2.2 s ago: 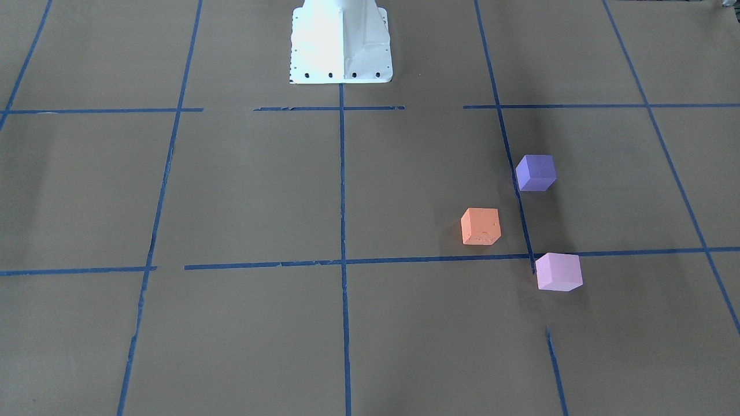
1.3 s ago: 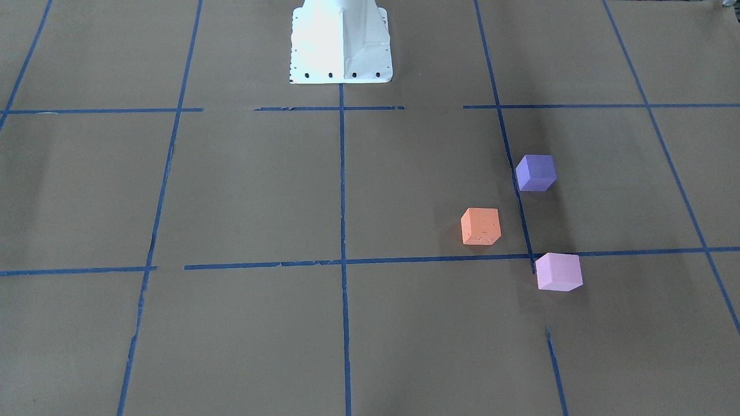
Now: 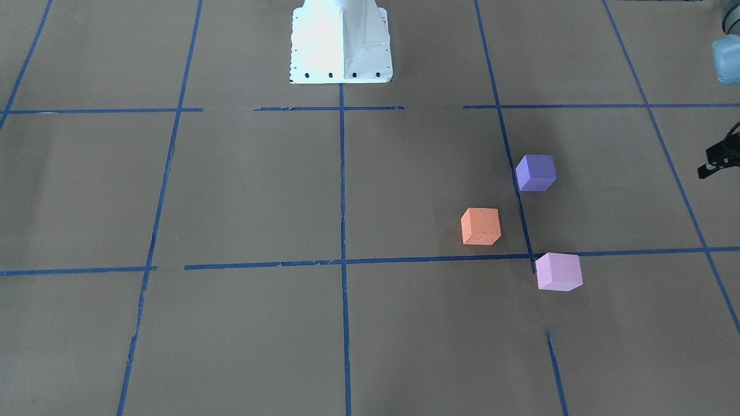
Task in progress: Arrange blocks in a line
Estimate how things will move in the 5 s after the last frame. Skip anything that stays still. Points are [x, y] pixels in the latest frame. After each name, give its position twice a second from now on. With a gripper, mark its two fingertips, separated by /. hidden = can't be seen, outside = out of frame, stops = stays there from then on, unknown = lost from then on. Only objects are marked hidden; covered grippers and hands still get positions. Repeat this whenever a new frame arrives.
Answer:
orange cube: [481, 226] [481, 226] [481, 226] [481, 226] [481, 226] [481, 226] [481, 226] [481, 226] [492, 225] [503, 223] [517, 221]
robot's left gripper: outside/[701, 174] [641, 209]/[595, 200] [552, 208]/[509, 201] [514, 211]/[473, 206] [510, 216]/[470, 217] [502, 216]/[464, 218] [502, 217]/[463, 219] [500, 222]/[462, 223] [497, 226]/[461, 227] [491, 229]/[466, 229] [527, 220]/[501, 220]

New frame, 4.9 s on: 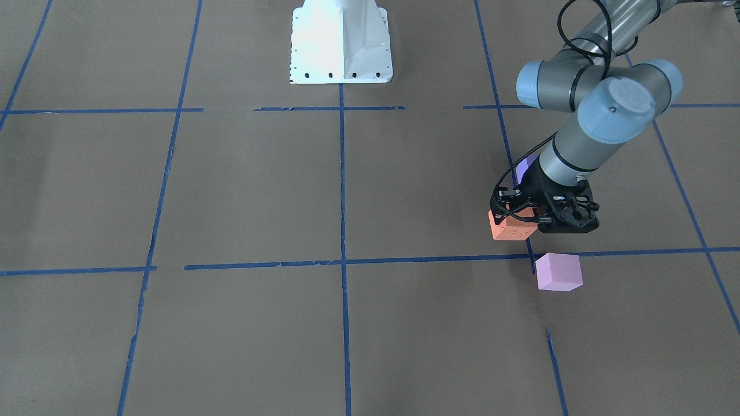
orange cube: [512, 222] [553, 213] [565, 213] [567, 216] [563, 219] [558, 223] [555, 223] stops
robot's left gripper: [521, 222]/[495, 221] [565, 212]/[539, 211] [579, 212]/[553, 211] [576, 218]/[551, 217] [571, 226]/[546, 225] [569, 227]/[544, 226] [563, 224]/[538, 223] [559, 223]/[535, 222] [559, 223]/[534, 222] [568, 221]/[530, 220] [569, 220]/[530, 218]

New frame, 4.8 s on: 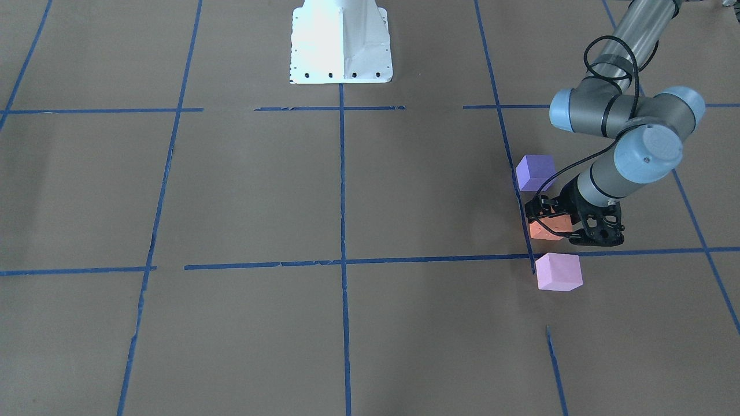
robot's left gripper: [568, 221]/[529, 219] [575, 217]/[535, 215] [598, 209]/[556, 208] [709, 210]/[659, 207] outside outside outside outside stops

